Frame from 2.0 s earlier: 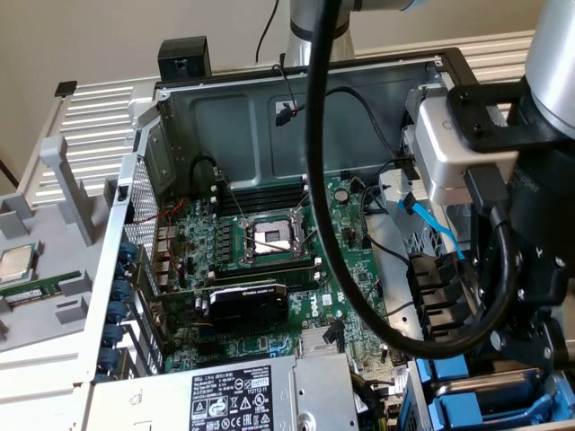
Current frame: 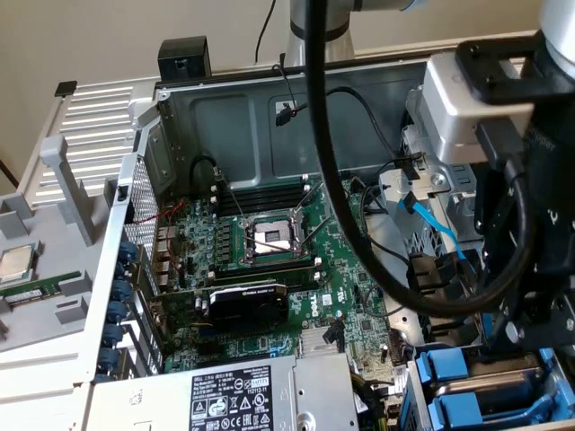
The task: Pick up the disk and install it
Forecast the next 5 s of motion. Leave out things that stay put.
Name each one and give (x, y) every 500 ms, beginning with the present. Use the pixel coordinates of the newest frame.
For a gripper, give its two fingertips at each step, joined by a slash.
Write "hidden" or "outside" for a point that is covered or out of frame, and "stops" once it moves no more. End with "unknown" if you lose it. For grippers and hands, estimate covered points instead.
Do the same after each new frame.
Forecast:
black robot gripper: (501, 327)/(510, 347) (503, 316)/(512, 336) (504, 307)/(512, 325) (503, 302)/(509, 314) (510, 300)/(516, 311) (513, 299)/(519, 310) (514, 299)/(519, 310) (514, 299)/(519, 310) (512, 300)/(518, 310) (508, 301)/(514, 311) (505, 306)/(511, 315)

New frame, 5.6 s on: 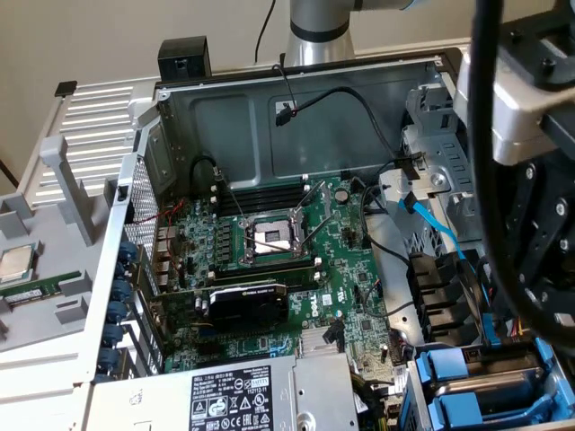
black robot gripper: (502, 312)/(509, 321) (500, 316)/(508, 324) (499, 321)/(506, 328) (497, 326)/(505, 332) stops

